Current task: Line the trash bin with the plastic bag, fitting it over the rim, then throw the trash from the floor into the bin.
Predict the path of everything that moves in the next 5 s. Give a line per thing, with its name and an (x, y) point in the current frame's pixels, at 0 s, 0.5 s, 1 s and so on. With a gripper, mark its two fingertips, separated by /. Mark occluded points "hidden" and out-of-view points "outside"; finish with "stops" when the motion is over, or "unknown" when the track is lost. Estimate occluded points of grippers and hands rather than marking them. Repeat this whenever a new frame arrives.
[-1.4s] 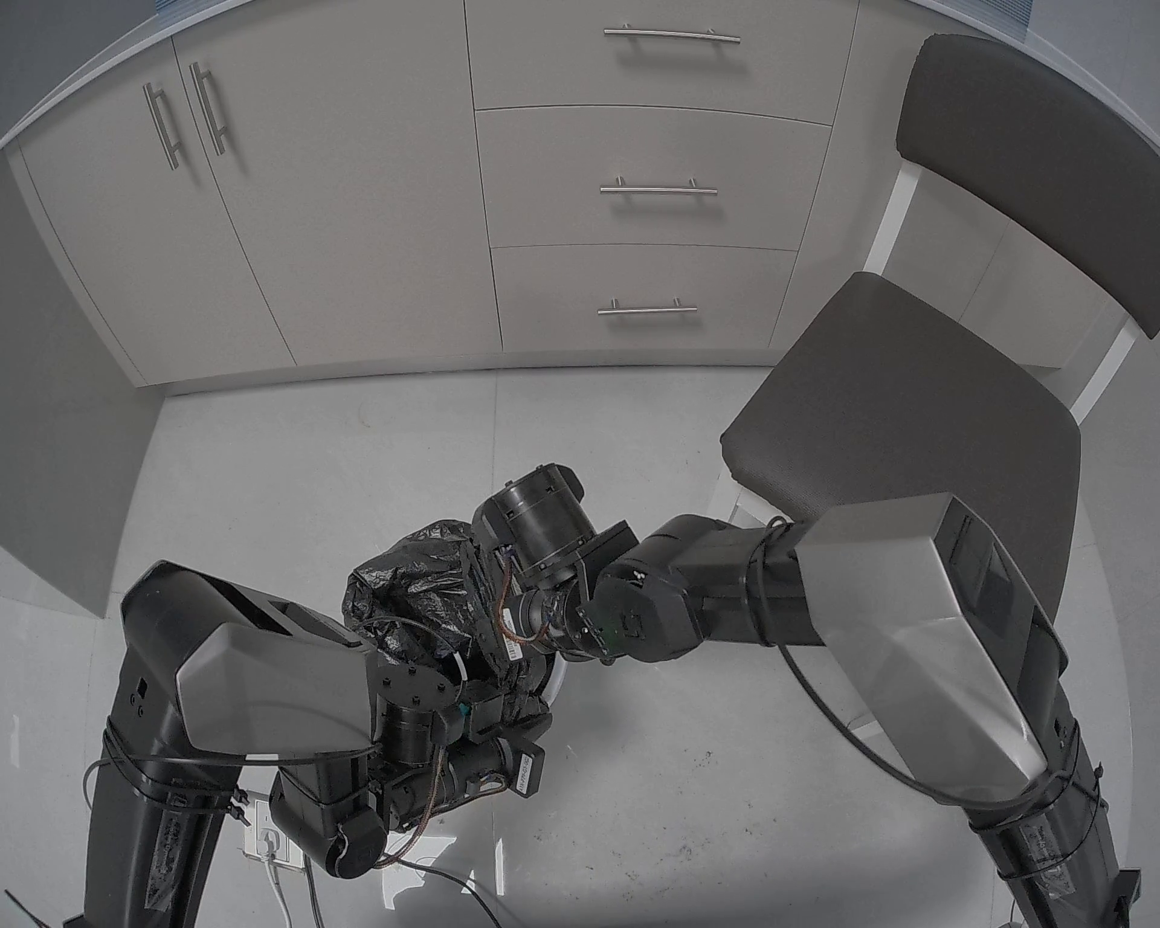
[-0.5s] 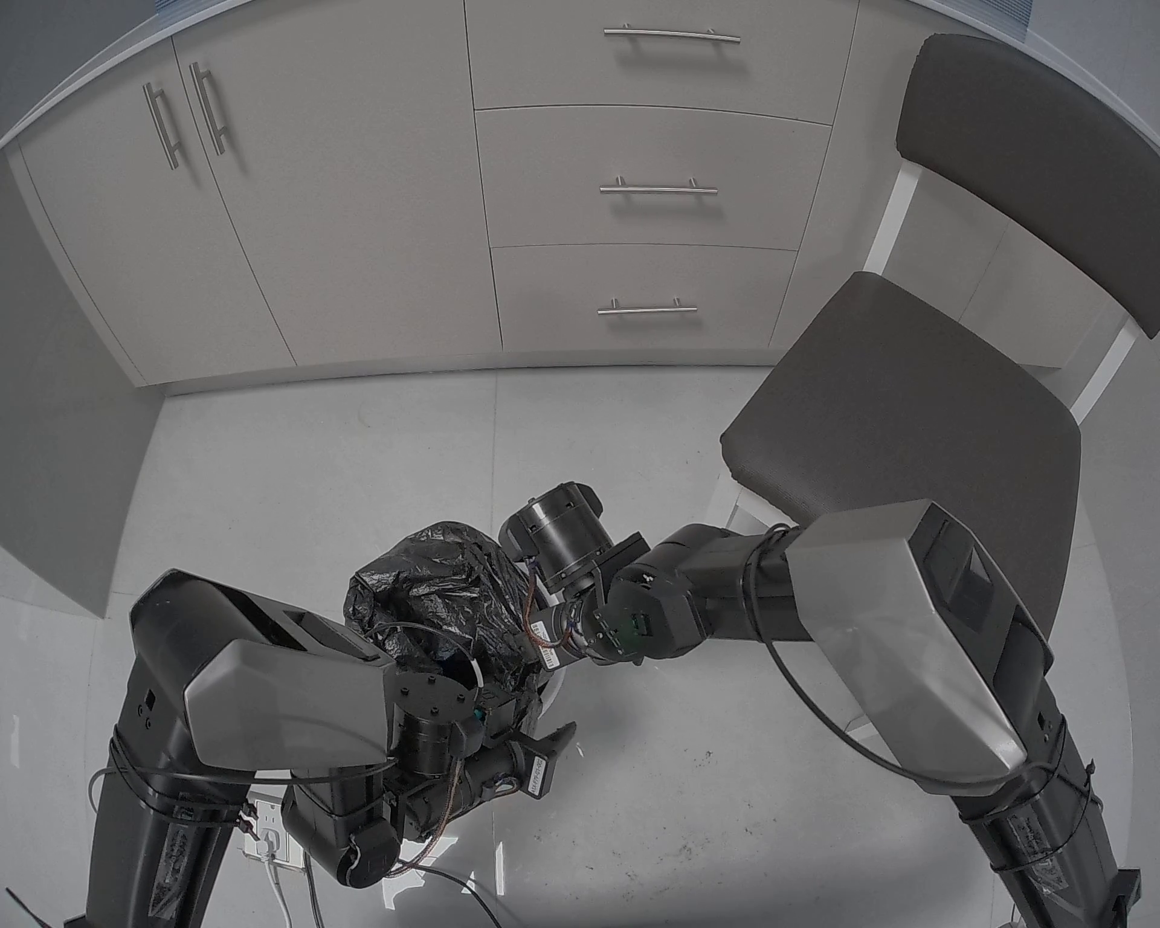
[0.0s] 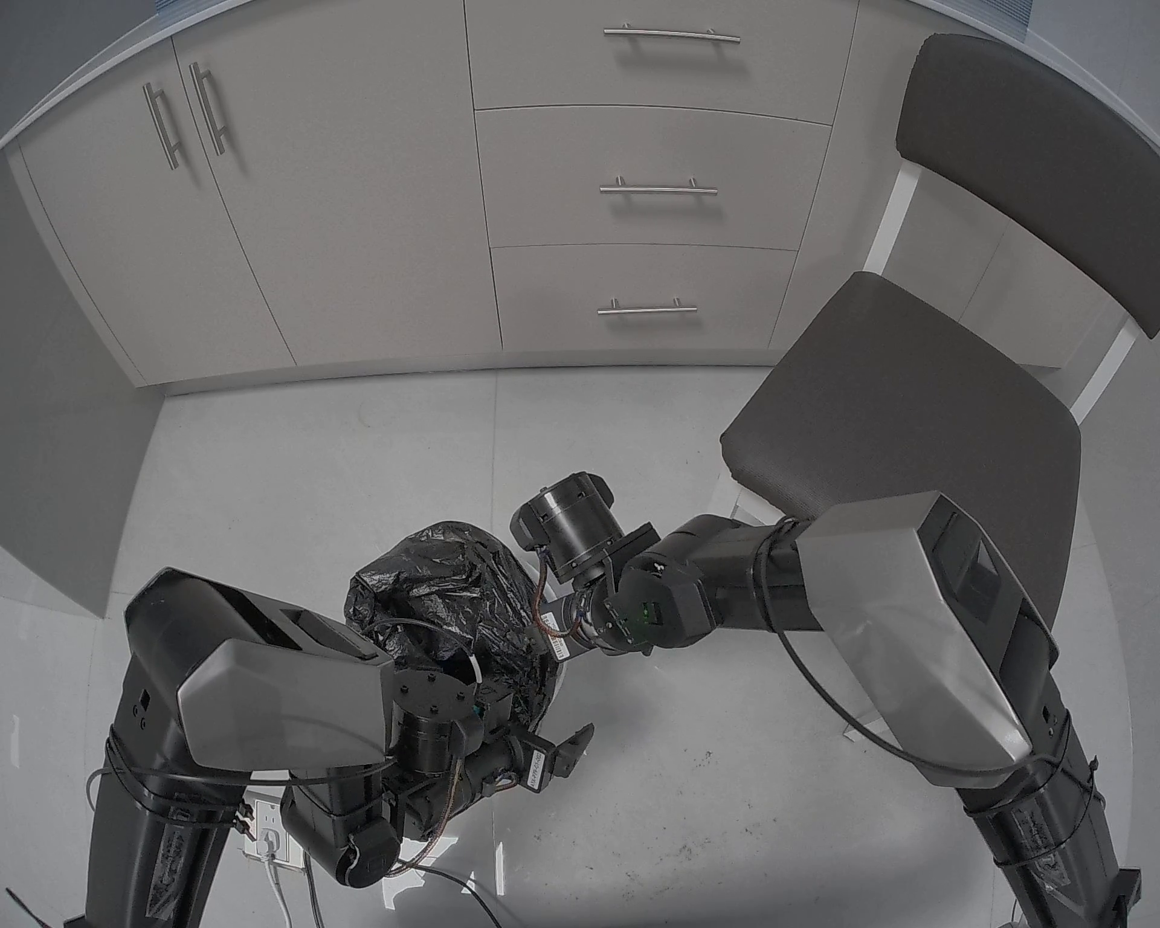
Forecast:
black plastic bin liner: (453, 629) (462, 636) (471, 643) stops
round trash bin: (455, 640) (462, 643) (469, 647) stops
robot's left gripper: (507, 687)/(590, 726) (491, 662)/(578, 696) (442, 629)/(529, 655) (347, 567)/(428, 580) (332, 579)/(411, 590) (324, 591)/(397, 602) (334, 628)/(404, 648) (338, 641)/(407, 666) (330, 581)/(402, 601) (340, 546)/(411, 559) (347, 556)/(416, 569)
robot's right gripper: (543, 627)/(629, 590) (569, 623)/(650, 577) (567, 600)/(648, 558) (583, 607)/(661, 569) (598, 628)/(673, 592) (598, 606)/(675, 572) (593, 589)/(673, 557) stops

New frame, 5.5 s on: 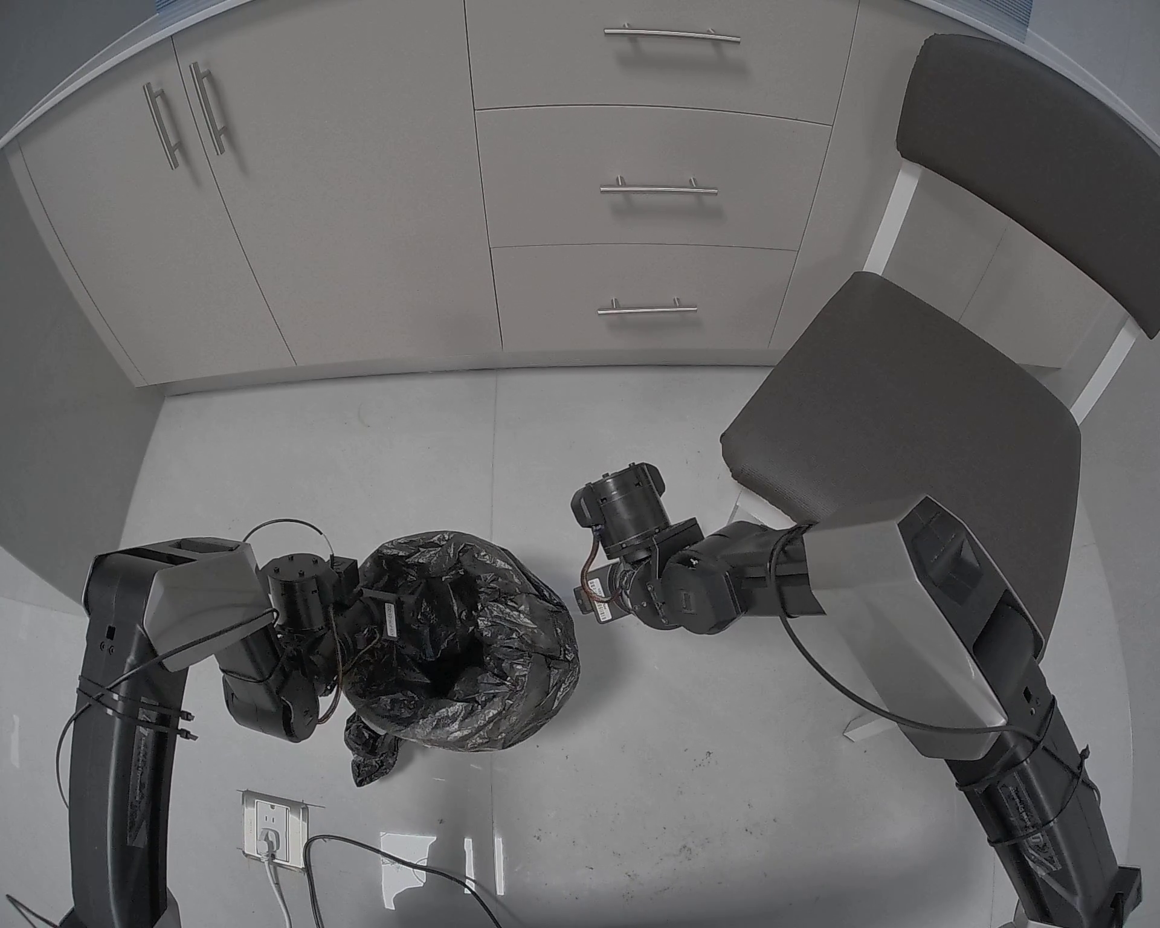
crumpled black and white plastic trash: (375, 736) (381, 736) (381, 736) (381, 736) (380, 736) (380, 737) (379, 739) (376, 754) (368, 789) (360, 824) (328, 819)
robot's left gripper: (352, 569)/(422, 581) (320, 552)/(393, 560) (249, 503)/(312, 488) (267, 497)/(322, 470) (302, 570)/(349, 533) (324, 614)/(370, 574) (343, 653)/(391, 615) (349, 744)/(402, 712) (351, 798)/(403, 772) (372, 791)/(377, 788) (342, 817)/(347, 815)
robot's right gripper: (591, 584)/(672, 554) (592, 584)/(673, 554) (593, 576)/(675, 547) (600, 573)/(682, 545) (610, 574)/(690, 546) (615, 577)/(695, 550) (623, 578)/(702, 553) (626, 579)/(705, 555) (626, 581)/(705, 557) (626, 580)/(705, 556) (628, 558)/(709, 534)

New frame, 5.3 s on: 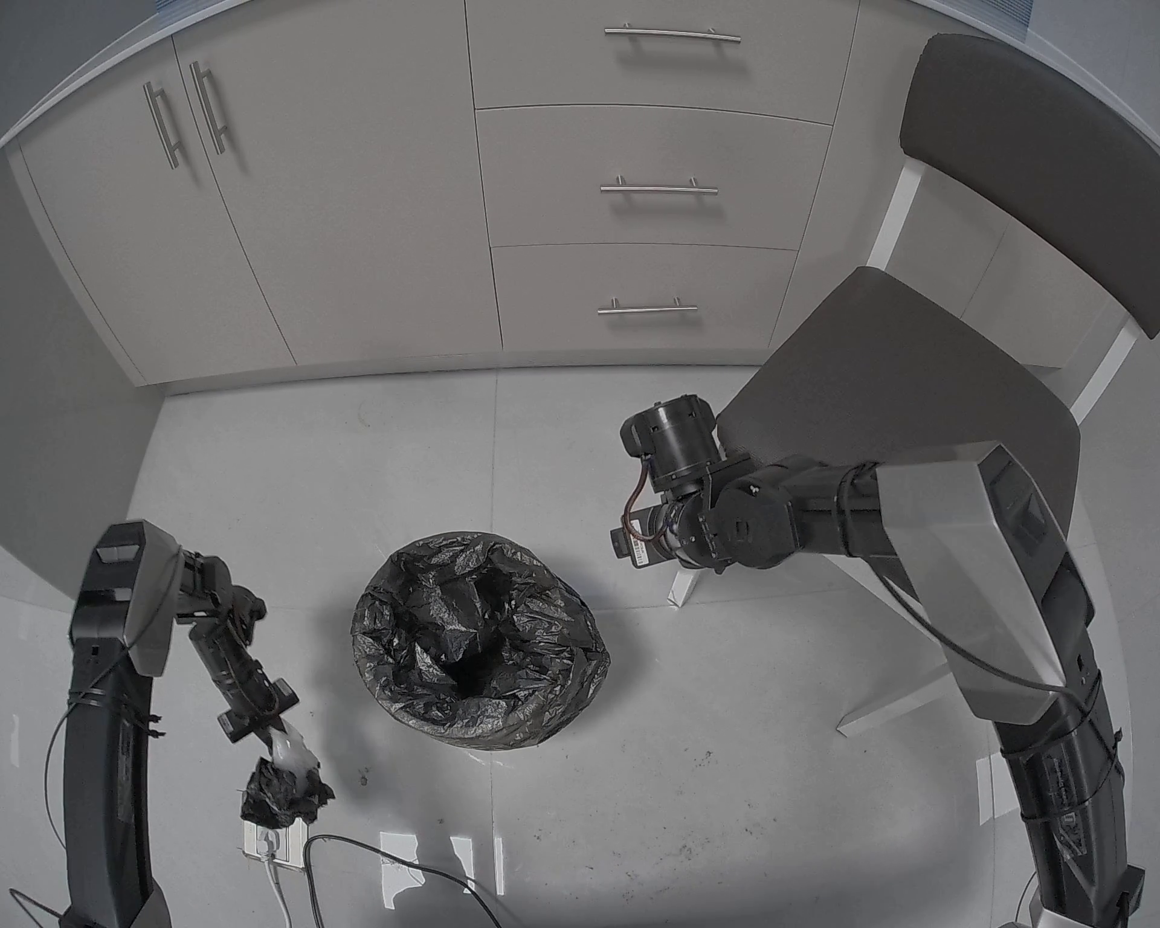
crumpled black and white plastic trash: (286, 781) (246, 666) (306, 618) (326, 658) (381, 651) (433, 625) (450, 634) (459, 638) (459, 638) (465, 639) (472, 644)
gray chair with white frame: (937, 386) (951, 372) (953, 373) (924, 406) stops
robot's left gripper: (288, 756)/(292, 753) (243, 634)/(248, 629) (330, 569)/(338, 565) (356, 616)/(365, 614) (414, 606)/(422, 606) (466, 563)/(474, 563) (438, 573)/(511, 576) (430, 574)/(517, 577) (471, 599)/(475, 600) (466, 636)/(470, 636) (471, 666)/(474, 666)
robot's right gripper: (629, 529)/(715, 506) (667, 468)/(762, 442) (741, 390)/(847, 366) (733, 361)/(846, 339) (743, 327)/(860, 310) (752, 284)/(875, 273) stops

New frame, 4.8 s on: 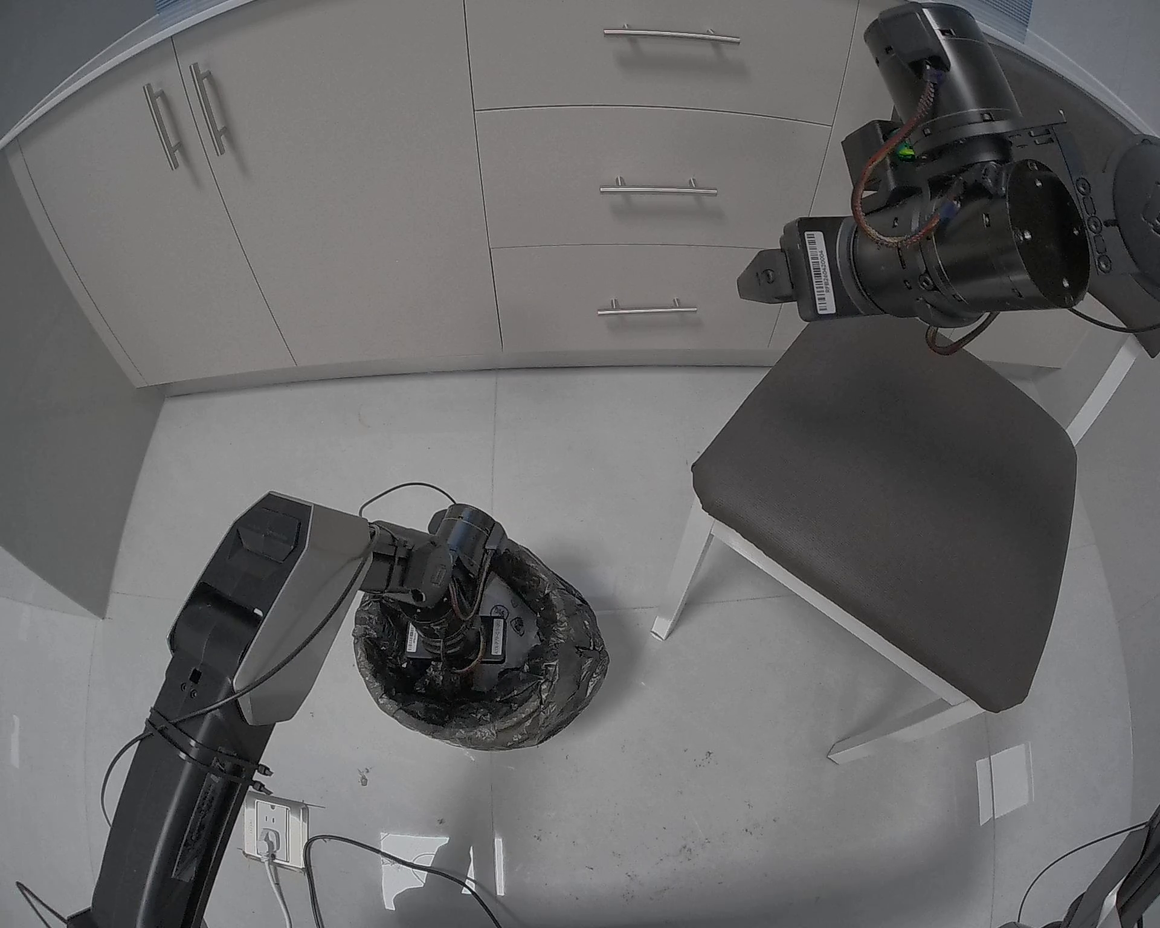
robot's left gripper: (470, 659)/(474, 659) (473, 679)/(476, 679) (472, 663)/(475, 663) (486, 526)/(490, 526) (301, 367)/(305, 367) outside outside outside outside (88, 800)/(91, 802) (109, 813)/(113, 816)
robot's right gripper: (749, 279)/(873, 270) (751, 276)/(876, 268) (753, 274)/(877, 267) (759, 266)/(883, 261) (826, 270)/(944, 255) outside outside outside outside (1096, 768)/(1150, 726) (1095, 767)/(1158, 728)

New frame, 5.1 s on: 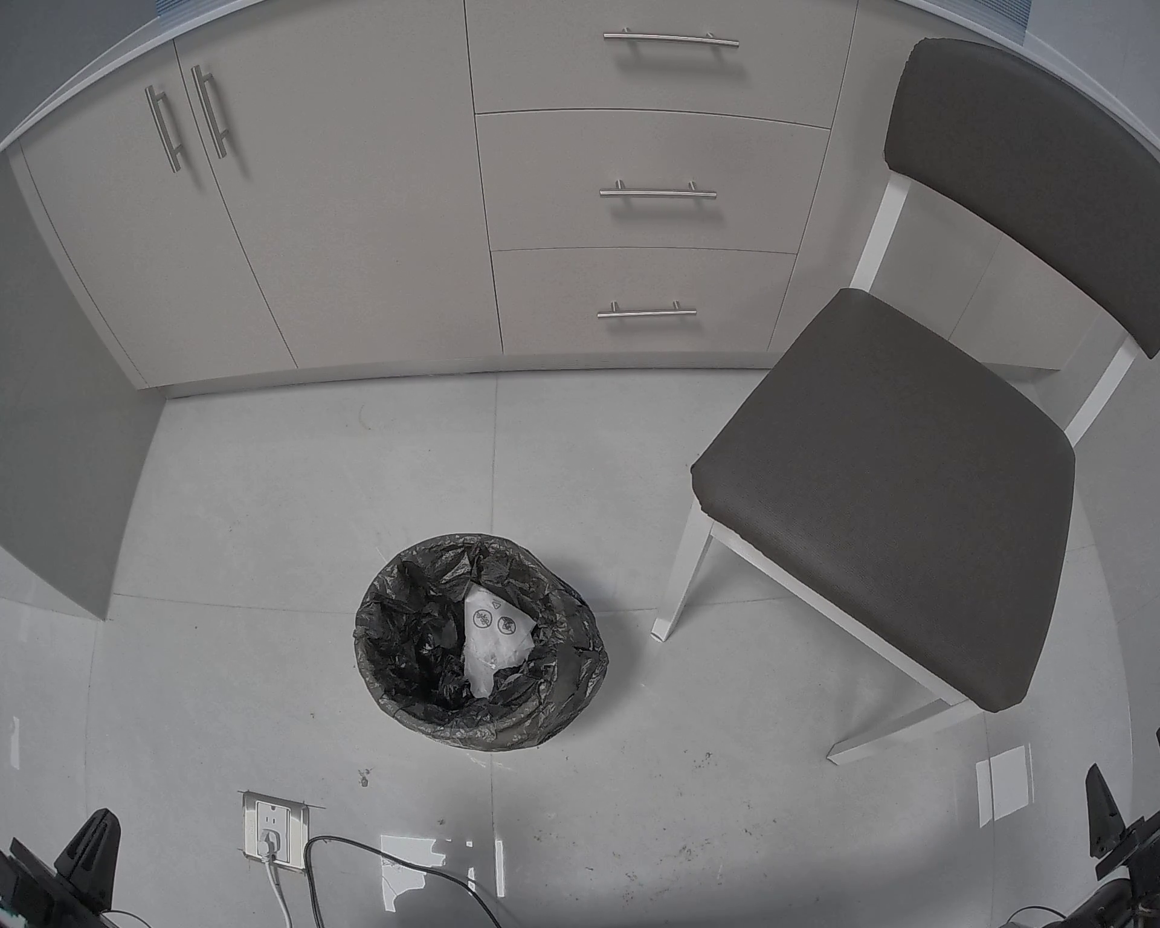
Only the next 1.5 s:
robot's left gripper: (110, 813)/(113, 816) (108, 812)/(112, 815) (92, 800)/(95, 802) (90, 799)/(94, 801)
robot's right gripper: (1099, 763)/outside (1073, 804)/(1134, 743) (1092, 779)/(1152, 740) (1083, 788)/(1146, 745)

